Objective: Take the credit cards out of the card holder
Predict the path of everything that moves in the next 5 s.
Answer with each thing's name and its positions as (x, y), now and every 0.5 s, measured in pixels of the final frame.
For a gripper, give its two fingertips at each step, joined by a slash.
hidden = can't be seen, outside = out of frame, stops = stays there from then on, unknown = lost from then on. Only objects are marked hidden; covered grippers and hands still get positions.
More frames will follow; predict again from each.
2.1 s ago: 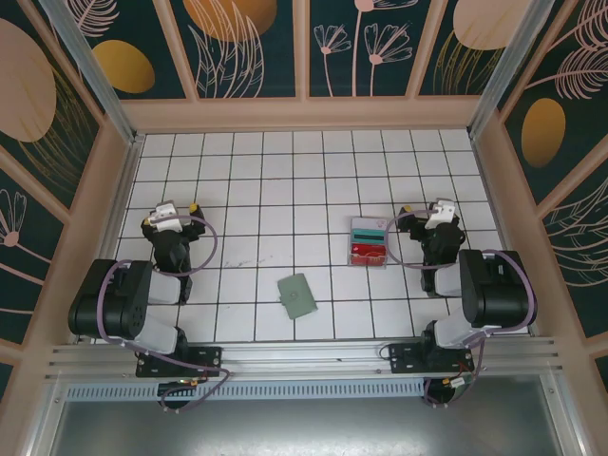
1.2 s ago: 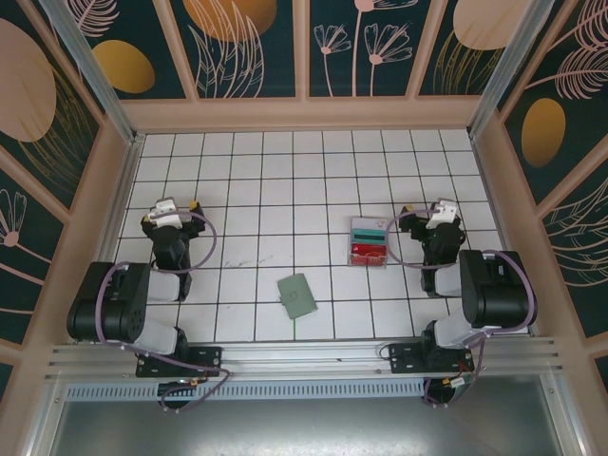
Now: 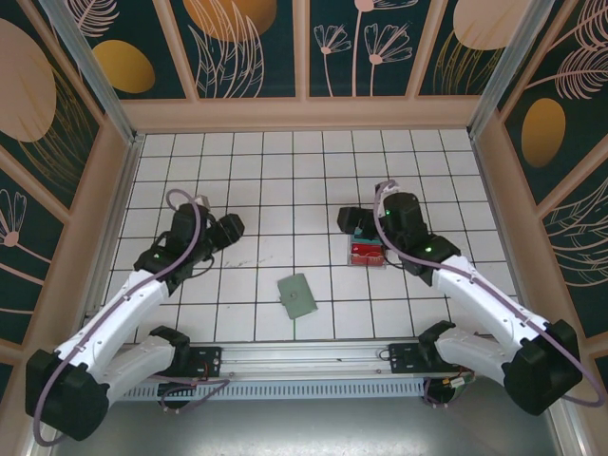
green card holder: (297, 295) (297, 295) (297, 295) (297, 295) (297, 294) (297, 293) (298, 290) (300, 284) (303, 277) stops
robot's left gripper: (212, 226)/(232, 215) (266, 264)/(284, 259) (289, 281)/(301, 279) (287, 287)/(300, 287) (293, 287)/(294, 287) (287, 283)/(287, 283) (290, 280)/(291, 280) (289, 278)/(290, 278) (267, 266)/(267, 266) (281, 263)/(294, 262) (287, 268)/(300, 267)
robot's right gripper: (349, 204)/(378, 212) (342, 233)/(370, 239) (343, 234)/(371, 241) (345, 235)/(373, 242) (340, 239)/(367, 245) (319, 258)/(331, 260) (303, 275)/(314, 279) (301, 277)/(301, 278) (312, 265)/(312, 265) stops

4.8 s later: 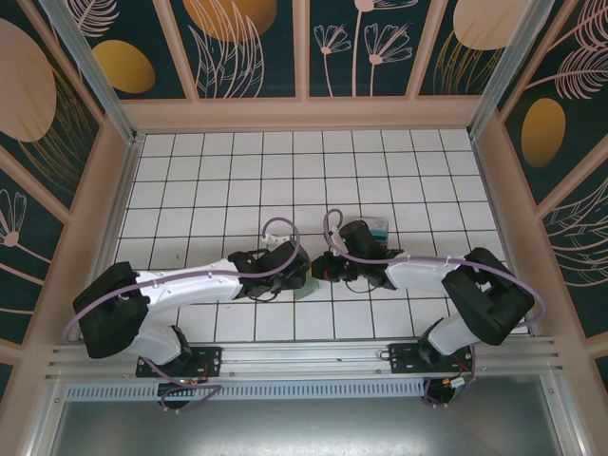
green card holder: (304, 276) (304, 276) (304, 276) (305, 276) (304, 275) (300, 273) (301, 273) (301, 273) (301, 273) (297, 269) (295, 268)
robot's left gripper: (285, 266)/(299, 265) (287, 268)/(303, 267) (291, 267)/(305, 266) (295, 267)/(305, 266) (298, 265)/(299, 265) (287, 262)/(287, 262) (258, 264)/(259, 264) (266, 266)/(284, 262) (275, 270)/(278, 270) (276, 252)/(277, 252) (274, 249)/(275, 249)
robot's right gripper: (310, 266)/(310, 266) (311, 267)/(311, 267) (310, 267)/(311, 267) (312, 268)/(313, 268) (312, 267)/(312, 267) (306, 264)/(306, 264) (309, 263)/(309, 263) (309, 264)/(309, 264) (309, 264)/(309, 264) (301, 258)/(312, 262) (300, 259)/(311, 262)

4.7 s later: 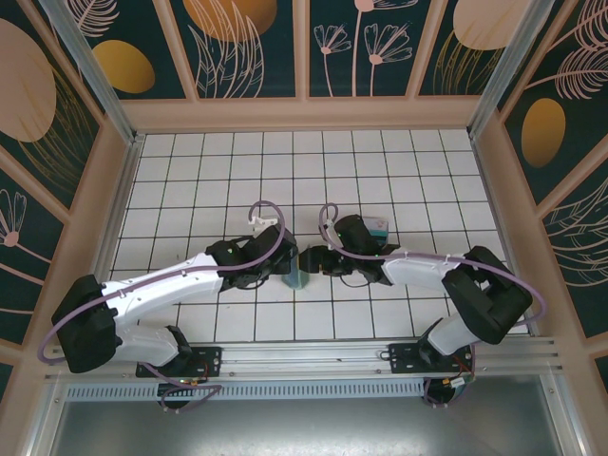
robot's left gripper: (277, 246)/(278, 246) (268, 254)/(269, 254) (262, 250)/(263, 250) (270, 241)/(270, 241) (258, 260)/(258, 260) (250, 255)/(266, 252) (266, 258)/(282, 252) (267, 265)/(282, 260) (273, 266)/(286, 261) (267, 265)/(280, 261) (273, 265)/(287, 261)
robot's right gripper: (299, 257)/(312, 261) (301, 260)/(312, 264) (311, 265)/(311, 265) (310, 266)/(310, 266) (309, 264)/(309, 264) (307, 259)/(307, 259) stops

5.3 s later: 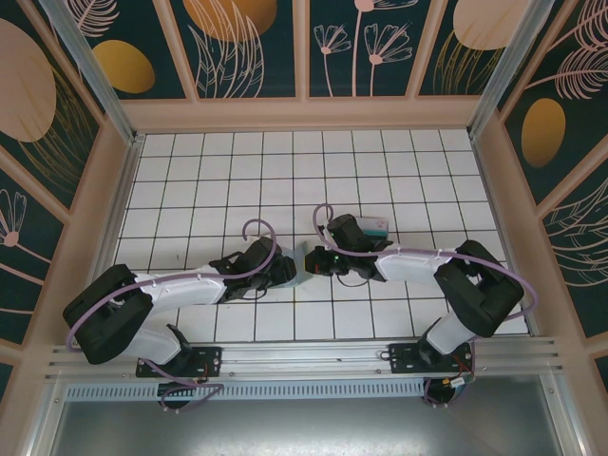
robot's left gripper: (278, 264)/(291, 260) (284, 260)/(295, 257) (297, 259)/(305, 257) (283, 249)/(290, 247) (267, 259)/(275, 256) (267, 263)/(276, 260) (275, 263)/(287, 259) stops
robot's right gripper: (305, 261)/(306, 261) (305, 260)/(315, 262) (312, 256)/(321, 259) (309, 256)/(318, 258) (313, 265)/(317, 266) (313, 266)/(317, 266) (313, 266)/(316, 267) (311, 259)/(315, 260) (306, 248)/(312, 249) (297, 253)/(300, 254) (295, 263)/(298, 264)

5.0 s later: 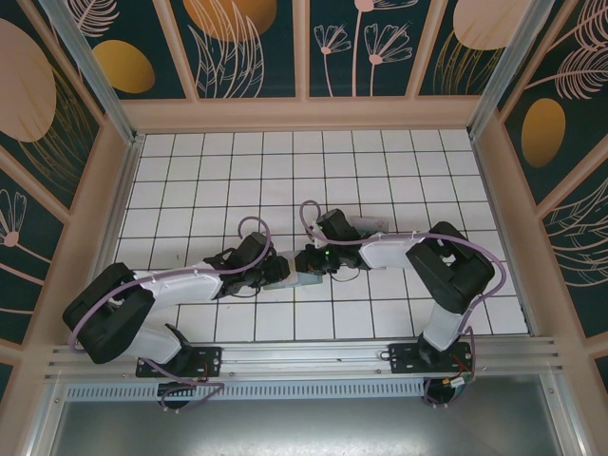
robot's left gripper: (274, 264)/(285, 261) (274, 264)/(285, 261) (273, 257)/(281, 254) (275, 260)/(281, 258) (274, 262)/(276, 262) (273, 261)/(275, 261) (271, 262)/(274, 261) stops

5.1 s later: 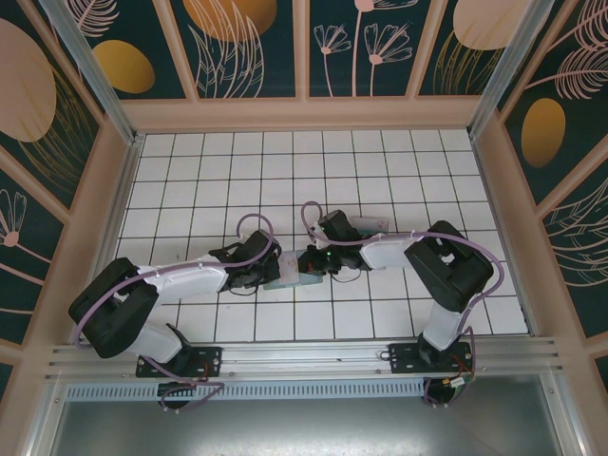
pale pink credit card: (288, 268) (282, 268) (282, 268) (282, 268) (282, 268) (284, 268) (285, 268) (293, 262) (302, 257) (308, 233) (339, 200)
robot's left gripper: (270, 263)/(270, 263) (265, 265)/(268, 264) (269, 261)/(270, 261) (269, 264)/(270, 264) (269, 265)/(270, 264) (269, 265)/(269, 264) (269, 265)/(269, 265) (269, 265)/(269, 264) (268, 264)/(269, 264) (266, 243)/(270, 242) (256, 205)/(289, 199)
robot's right gripper: (298, 265)/(298, 265) (294, 264)/(297, 265) (294, 264)/(297, 265) (292, 264)/(295, 265) (292, 266)/(294, 267) (294, 267)/(294, 267) (296, 266)/(298, 267) (295, 263)/(295, 263) (309, 255)/(310, 255) (317, 228)/(317, 228) (349, 209)/(349, 209)

